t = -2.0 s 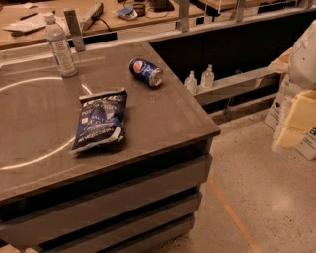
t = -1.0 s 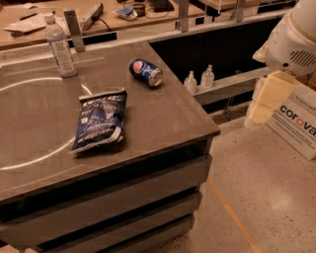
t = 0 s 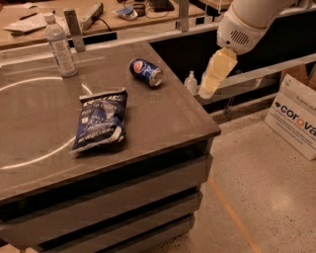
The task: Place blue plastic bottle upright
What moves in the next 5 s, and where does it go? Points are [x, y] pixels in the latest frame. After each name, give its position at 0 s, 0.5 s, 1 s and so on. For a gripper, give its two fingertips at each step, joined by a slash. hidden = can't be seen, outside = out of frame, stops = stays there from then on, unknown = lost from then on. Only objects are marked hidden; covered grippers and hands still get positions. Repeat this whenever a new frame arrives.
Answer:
blue Pepsi can: [146, 72] [146, 72] [146, 72] [146, 72] [146, 72] [146, 72] [146, 72] [145, 71] [142, 67] [138, 64] [139, 53]
robot gripper with yellow fingers: [204, 95]/[220, 42] [184, 81]/[203, 34] [168, 71]/[190, 28] [161, 69]/[183, 29] [148, 69]/[174, 33] [135, 70]/[164, 39] [128, 73]/[157, 46] [130, 74]/[156, 52] [130, 71]/[148, 54] [129, 69]/[140, 55] [131, 59]/[140, 46]

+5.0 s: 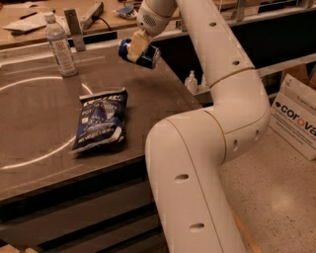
blue Pepsi can: [139, 53] [153, 46] [159, 52] [160, 66] [156, 80] [153, 84] [153, 87] [155, 89] [157, 91] [159, 92] [160, 89]
robot gripper with yellow fingers: [131, 59]/[140, 46] [146, 50]/[153, 38] [155, 55]/[161, 43] [158, 68]/[163, 56] [155, 83]/[159, 71] [153, 87]/[159, 75] [154, 90]/[159, 78] [164, 94]/[162, 77] [174, 98]/[165, 77] [184, 101]/[169, 77] [194, 100]/[176, 75]

